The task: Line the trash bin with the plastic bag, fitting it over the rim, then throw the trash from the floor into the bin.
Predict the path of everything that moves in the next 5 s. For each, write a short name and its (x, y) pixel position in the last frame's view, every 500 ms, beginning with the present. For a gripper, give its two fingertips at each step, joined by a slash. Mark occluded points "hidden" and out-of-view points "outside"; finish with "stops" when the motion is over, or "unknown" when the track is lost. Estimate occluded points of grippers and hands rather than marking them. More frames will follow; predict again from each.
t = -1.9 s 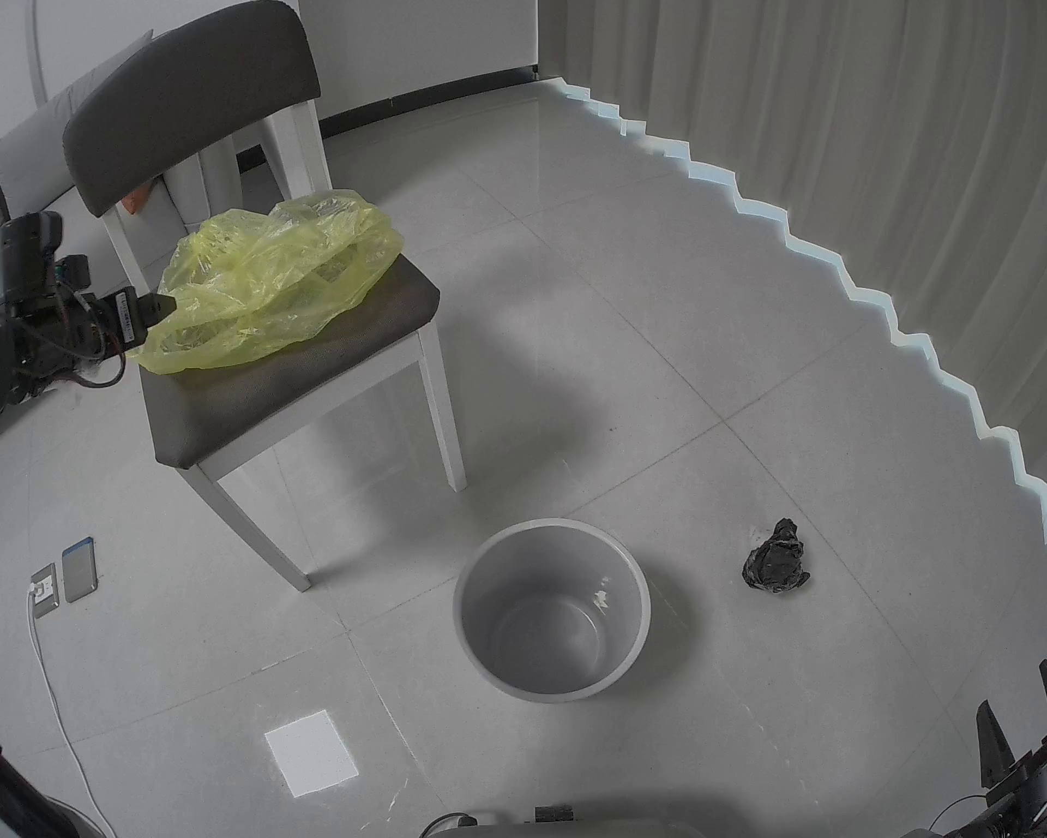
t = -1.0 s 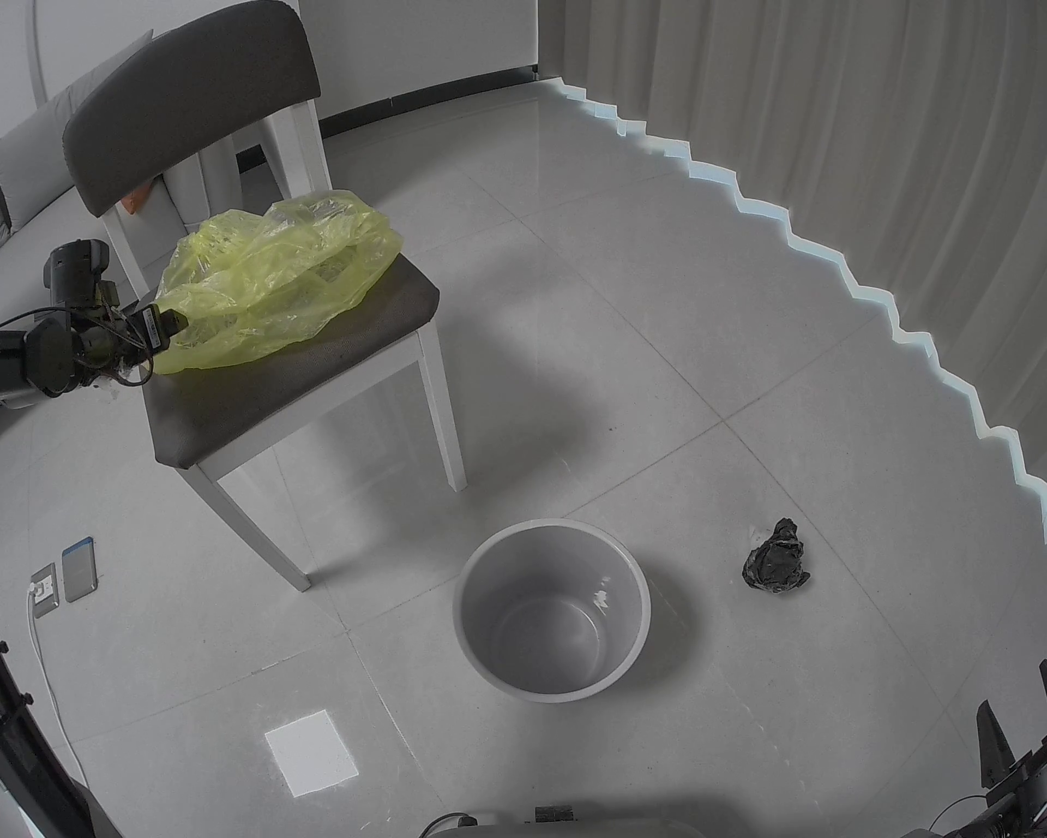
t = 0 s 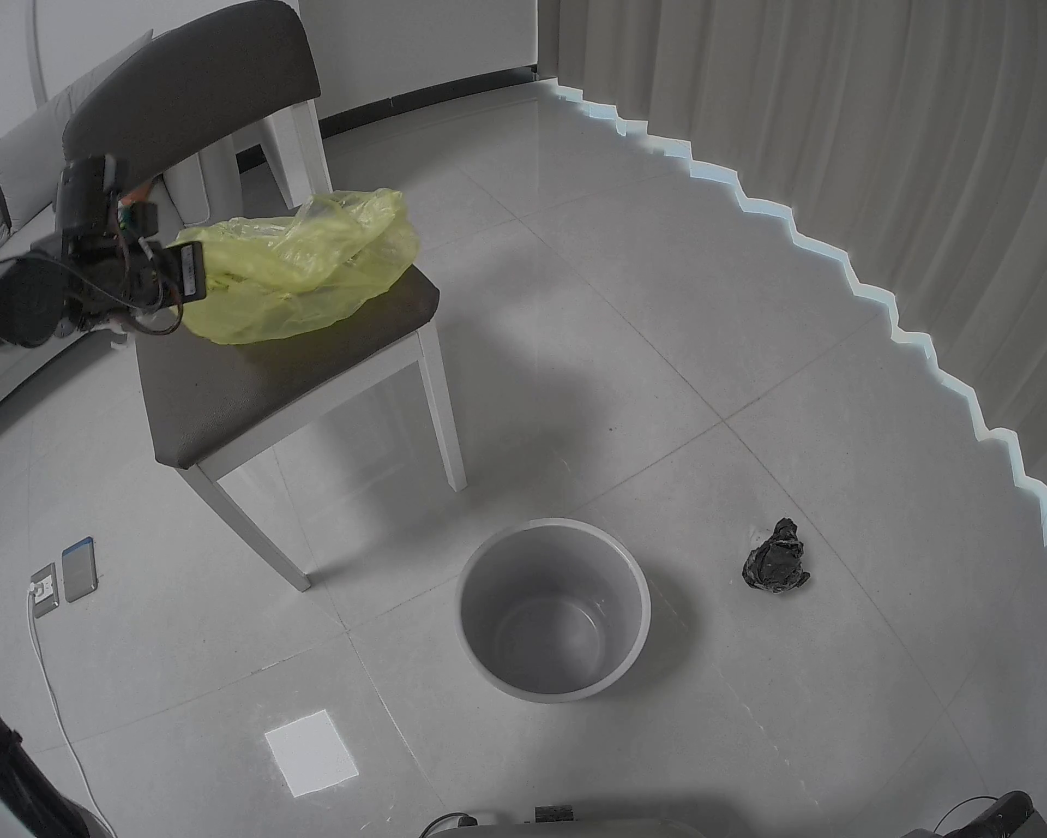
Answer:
yellow plastic bag: (296, 267) (401, 259) (540, 360) (537, 360) (545, 396) (540, 409) (561, 373) (554, 366) (549, 363) (548, 358) (557, 366)
robot's left gripper: (196, 280)/(199, 279) (318, 163)/(323, 164) (372, 269)/(377, 275) (404, 260)/(410, 267) (400, 239)/(406, 245) (403, 221)/(410, 227) (384, 214)/(390, 219) (380, 206)/(386, 211) (379, 205)/(385, 210) (392, 189)/(398, 194) (422, 197)/(429, 201)
robot's right gripper: outside (991, 340)/(1033, 340) (846, 312)/(902, 309) (770, 370)/(824, 366) (792, 453)/(842, 434) (787, 538)/(833, 495) (840, 605)/(875, 541) (862, 448)/(891, 425) (810, 496)/(842, 468) (765, 493)/(804, 469) (762, 494)/(765, 492)

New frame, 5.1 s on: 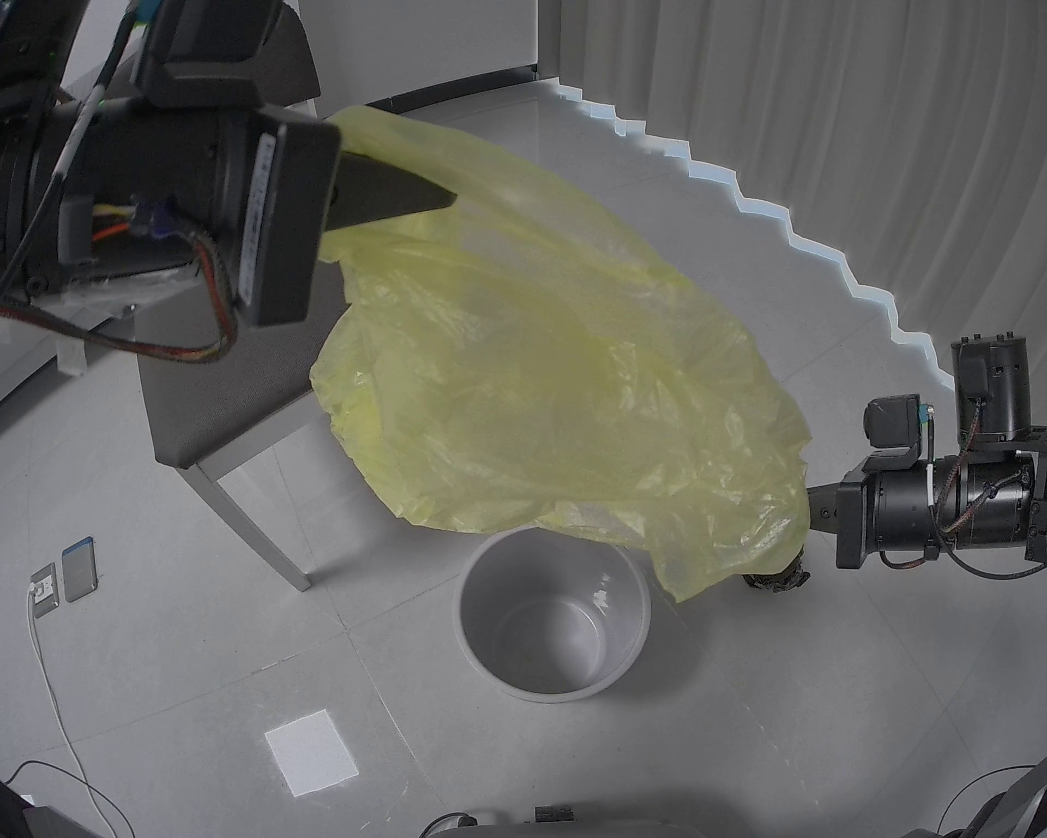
yellow plastic bag: (560, 368) (548, 439) (575, 514) (586, 567) (569, 604) (560, 620) (552, 637) (549, 645) stops
robot's left gripper: (432, 200)/(439, 203) (382, 379)/(388, 380) (423, 496)/(428, 495) (481, 552)/(485, 551) (428, 628)/(432, 628) (416, 632)/(420, 632) (396, 606)/(399, 606) (416, 614)/(420, 614) (412, 616)/(422, 616) (382, 615)/(447, 617) (382, 610)/(448, 613)
robot's right gripper: (759, 495)/(761, 494) (748, 488)/(751, 488) (734, 529)/(737, 529) (725, 556)/(727, 555) (733, 605)/(736, 604) (727, 628)/(729, 627) (695, 610)/(697, 609) (687, 629)/(695, 625) (695, 599)/(749, 563) (591, 597)/(641, 537) (563, 636)/(607, 573)

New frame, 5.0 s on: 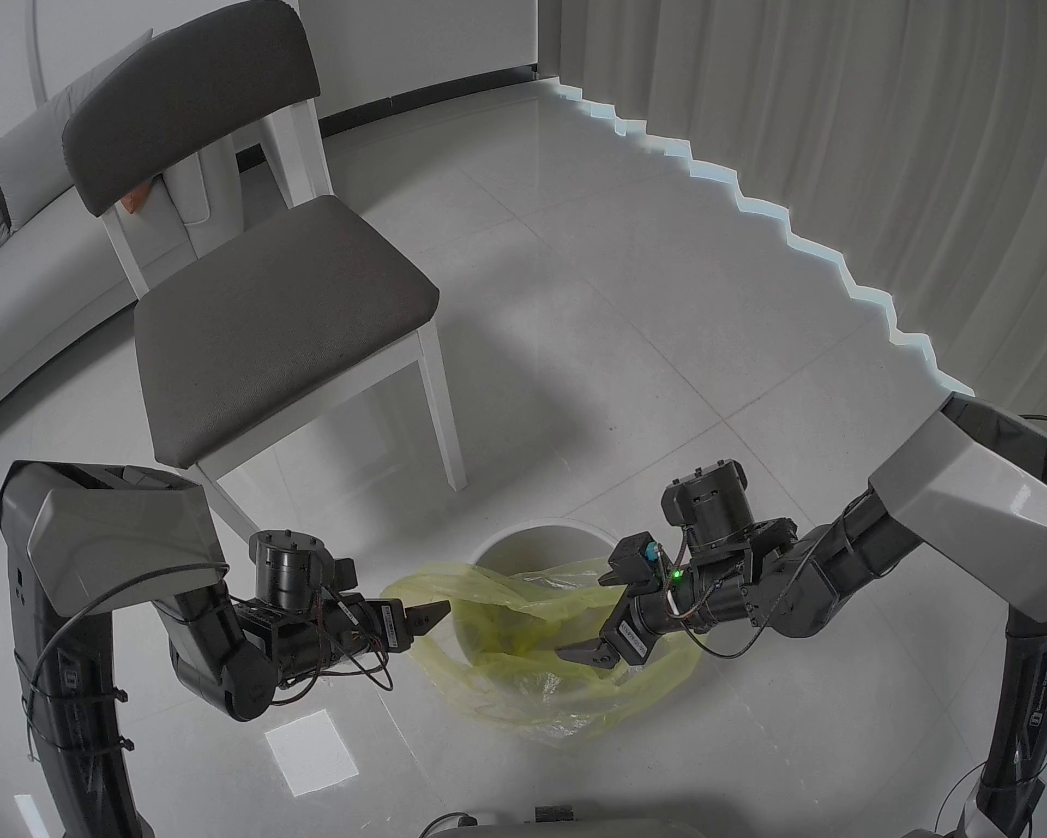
yellow plastic bag: (545, 645) (552, 642) (555, 615) (555, 597) (553, 602) (553, 601) (554, 600) (553, 605) (546, 623) stops
robot's left gripper: (382, 610)/(448, 613) (381, 606)/(447, 608) (365, 574)/(431, 571) (366, 565)/(432, 561) (367, 574)/(431, 570) (368, 584)/(432, 580) (374, 555)/(437, 548) (382, 557)/(442, 549) (372, 588)/(432, 581) (354, 564)/(414, 554) (368, 589)/(435, 600)
robot's right gripper: (563, 636)/(607, 573) (582, 585)/(585, 581) (589, 518)/(591, 515) (585, 492)/(588, 490) (558, 516)/(597, 481) (624, 507)/(675, 470) (649, 518)/(699, 483) (643, 541)/(690, 510) (658, 558)/(705, 529) (675, 535)/(725, 502) (593, 592)/(648, 542)

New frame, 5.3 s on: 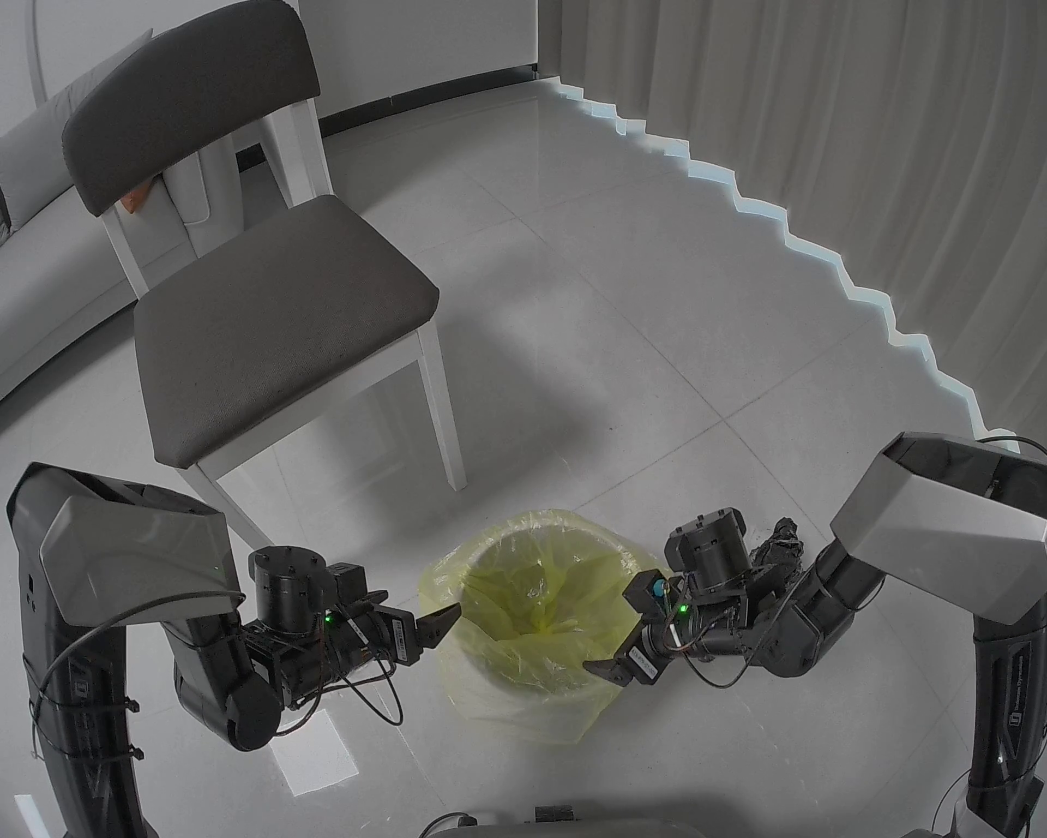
robot's left gripper: (386, 598)/(456, 614) (435, 628)/(506, 655) (432, 650)/(501, 678) (414, 631)/(485, 657) (415, 627)/(486, 652) (424, 650)/(492, 674) (423, 664)/(489, 688) (418, 655)/(485, 679) (374, 609)/(440, 623) (381, 607)/(444, 617) (360, 603)/(424, 612)
robot's right gripper: (591, 647)/(641, 589) (579, 712)/(625, 643) (580, 676)/(632, 612) (563, 618)/(612, 560) (541, 674)/(585, 607) (534, 709)/(575, 636) (541, 716)/(585, 645) (644, 619)/(697, 565) (669, 594)/(721, 550) (659, 603)/(709, 561) (701, 579)/(752, 541)

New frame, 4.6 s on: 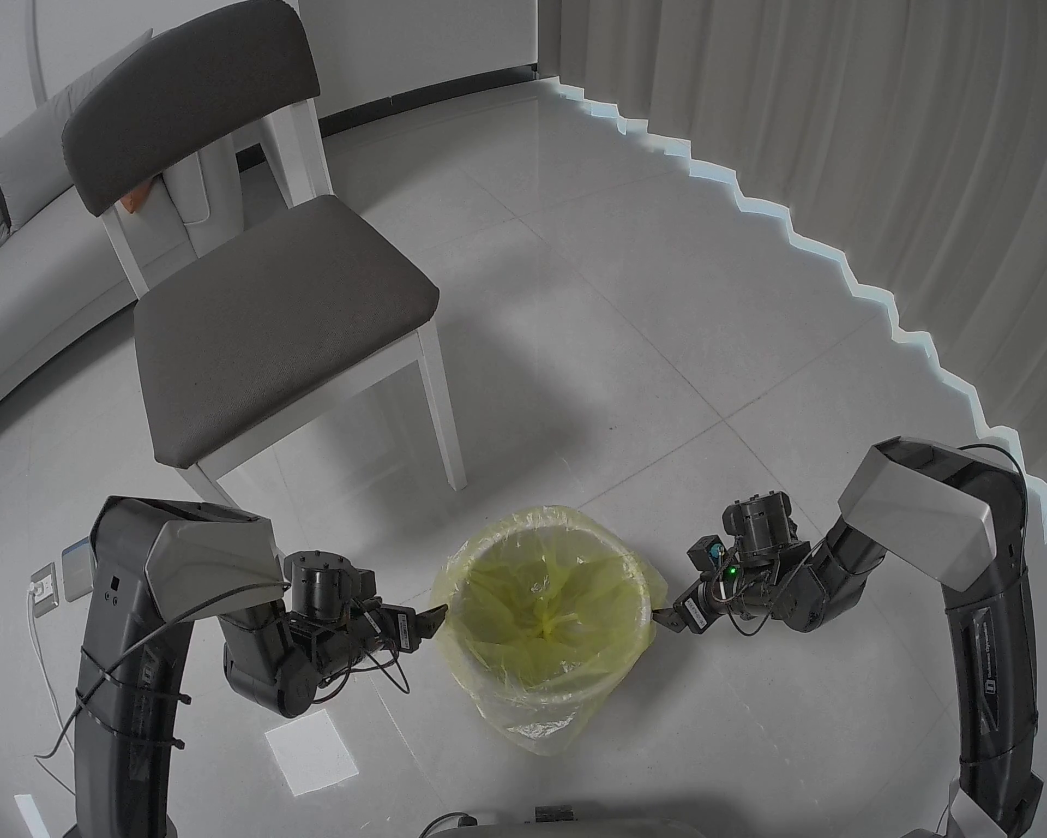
crumpled black trash: hidden hidden (775, 558) (775, 558) (777, 570) (775, 529) (661, 547) (587, 577) (575, 625) (561, 630) (562, 640)
robot's left gripper: (383, 604)/(446, 615) (354, 601)/(417, 610) (342, 596)/(407, 605) (341, 601)/(406, 610) (342, 600)/(407, 610) (341, 600)/(406, 610) (320, 583)/(387, 592) (308, 573)/(377, 583) (303, 571)/(373, 580) (303, 575)/(372, 583) (304, 580)/(373, 588)
robot's right gripper: (659, 603)/(709, 560) (719, 571)/(769, 536) (762, 540)/(810, 509) (766, 547)/(811, 517) (785, 551)/(787, 549) (784, 501)/(786, 499) (661, 467)/(664, 463) (585, 530)/(588, 526) (571, 588)/(574, 585) (561, 590)/(564, 587) (558, 604)/(565, 595)

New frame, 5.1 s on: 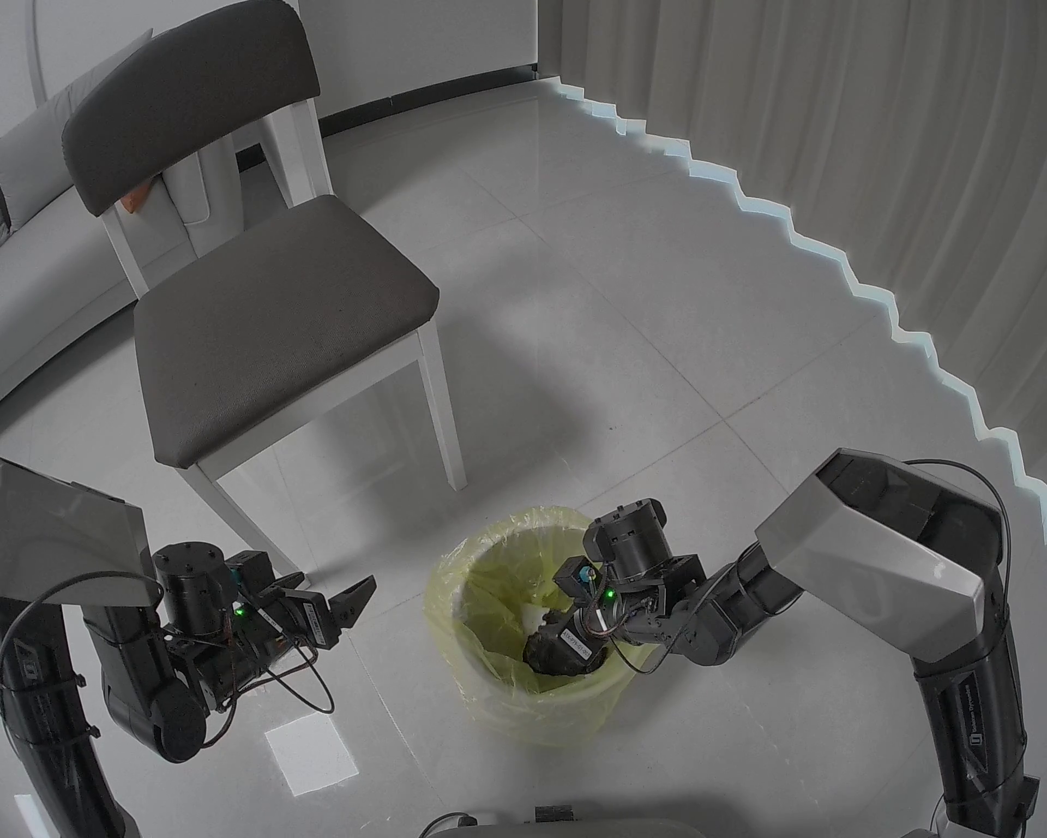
robot's left gripper: (305, 581)/(374, 588) (311, 587)/(381, 596) (323, 597)/(393, 607) (325, 599)/(395, 610) (323, 594)/(394, 605) (316, 575)/(389, 586) (276, 541)/(351, 551) (186, 538)/(260, 550) (100, 599)/(163, 632) (55, 675)/(118, 735) (50, 697)/(119, 737)
robot's right gripper: (550, 613)/(573, 587) (548, 614)/(601, 557) (659, 588)/(713, 541) (667, 582)/(719, 539) (655, 583)/(705, 543) (706, 549)/(759, 509) (803, 489)/(866, 451) (933, 479)/(995, 450) (1009, 620)/outside (1007, 698)/outside (993, 694)/outside

